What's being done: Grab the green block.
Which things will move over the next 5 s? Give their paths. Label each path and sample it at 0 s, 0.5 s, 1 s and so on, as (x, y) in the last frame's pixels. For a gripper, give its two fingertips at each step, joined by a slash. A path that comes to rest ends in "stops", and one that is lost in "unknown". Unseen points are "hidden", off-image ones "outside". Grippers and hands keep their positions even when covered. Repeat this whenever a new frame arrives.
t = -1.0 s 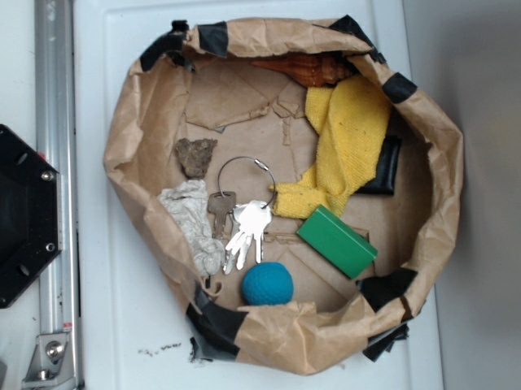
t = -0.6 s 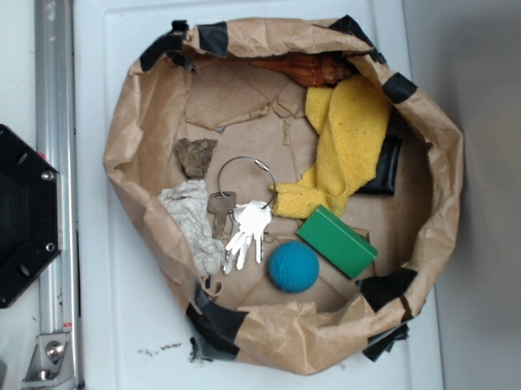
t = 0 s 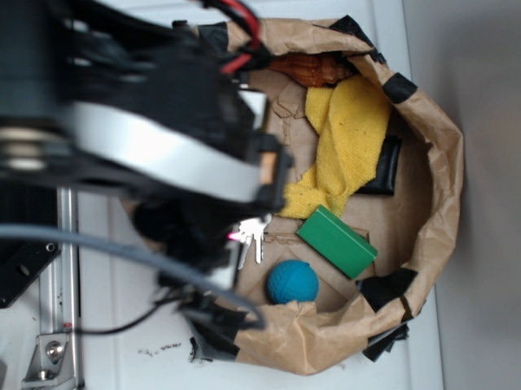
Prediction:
green block: (337, 241) (337, 241) (337, 241) hidden (321, 280) (321, 280) (321, 280) (321, 280) (321, 280) (321, 281) (321, 286)
blue ball: (292, 285) (296, 275) (299, 283) (302, 285) (261, 283) (272, 281) (274, 280) stops
black robot gripper: (256, 107)/(225, 271) (304, 138)/(289, 264) (334, 187)/(318, 292) (338, 203)/(323, 296) (247, 171)/(230, 288) (267, 144)/(238, 278) (311, 145)/(296, 267) (287, 157)/(315, 266) (263, 169)/(334, 264) (291, 210)/(355, 287) (302, 221)/(361, 291)

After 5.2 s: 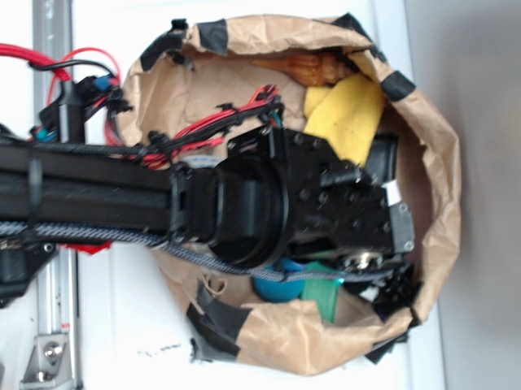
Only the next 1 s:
green block: (322, 288) (276, 251) (230, 214)
blue ball: (279, 278) (299, 288) (318, 299)
black robot gripper: (306, 226)/(363, 292) (262, 202)/(311, 254) (219, 178)/(259, 215)

